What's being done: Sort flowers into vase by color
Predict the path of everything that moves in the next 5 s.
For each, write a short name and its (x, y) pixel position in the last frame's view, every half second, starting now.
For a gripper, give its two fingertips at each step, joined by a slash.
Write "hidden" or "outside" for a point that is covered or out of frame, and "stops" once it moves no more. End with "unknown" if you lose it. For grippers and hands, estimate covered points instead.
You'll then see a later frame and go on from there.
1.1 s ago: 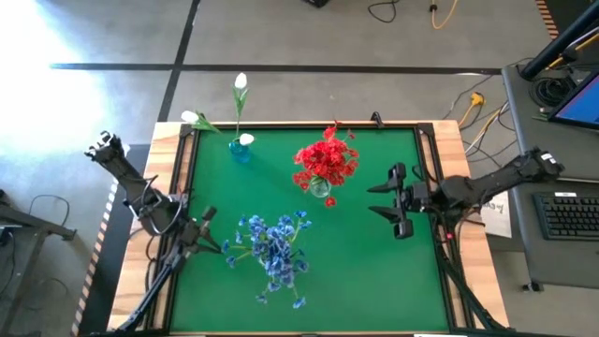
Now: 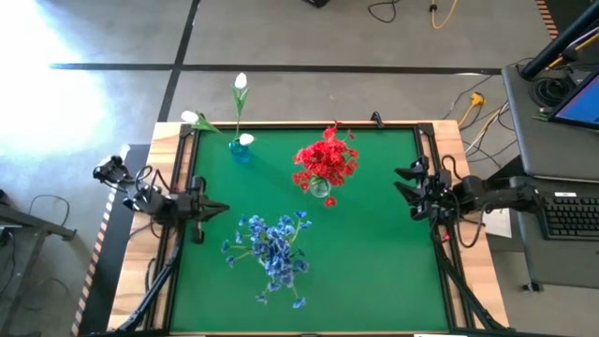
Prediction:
robot's left gripper: (228, 209)/(228, 209) (231, 194)/(231, 194) (237, 202)/(237, 202) (238, 196)/(238, 196) (240, 198)/(240, 198) stops

